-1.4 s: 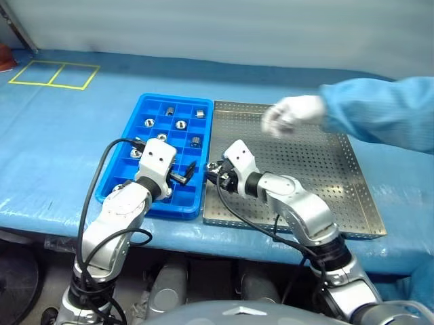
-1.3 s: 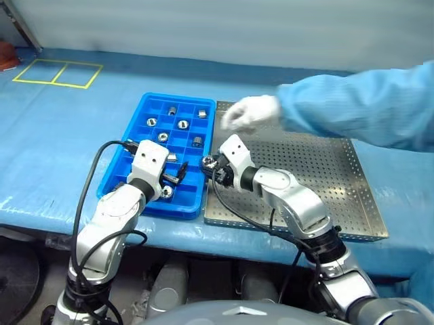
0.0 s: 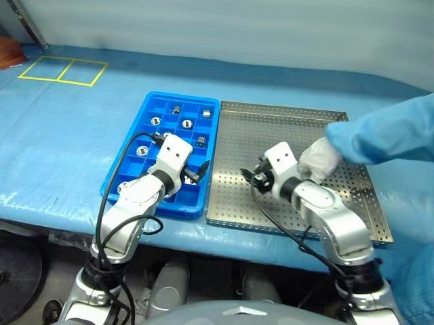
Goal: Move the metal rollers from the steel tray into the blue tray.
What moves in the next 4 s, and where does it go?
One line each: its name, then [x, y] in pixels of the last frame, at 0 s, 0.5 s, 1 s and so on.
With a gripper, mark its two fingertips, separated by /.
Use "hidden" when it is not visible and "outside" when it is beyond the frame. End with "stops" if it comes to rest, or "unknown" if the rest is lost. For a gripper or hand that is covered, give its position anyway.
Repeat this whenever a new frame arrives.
metal roller: [190, 179] hidden hidden hidden [182, 178] [193, 176] [199, 176] [197, 176] [186, 177]
metal roller: hidden hidden [292, 187] [292, 187] [226, 150] [199, 147] [183, 147] [186, 151] hidden
left gripper: [210, 160]/[186, 149] [236, 181]/[212, 163] [245, 192]/[224, 169] [242, 191]/[222, 168] [200, 165]/[176, 154] [190, 175]/[166, 165] [188, 181]/[164, 171] [201, 170]/[176, 160] [211, 149]/[187, 139]
right gripper: [241, 169]/[259, 158] [273, 179]/[290, 171] [279, 190]/[292, 181] [283, 190]/[292, 181] [216, 157]/[224, 148] [191, 155]/[198, 146] [178, 151]/[187, 142] [199, 145]/[218, 135] [258, 148]/[286, 134]

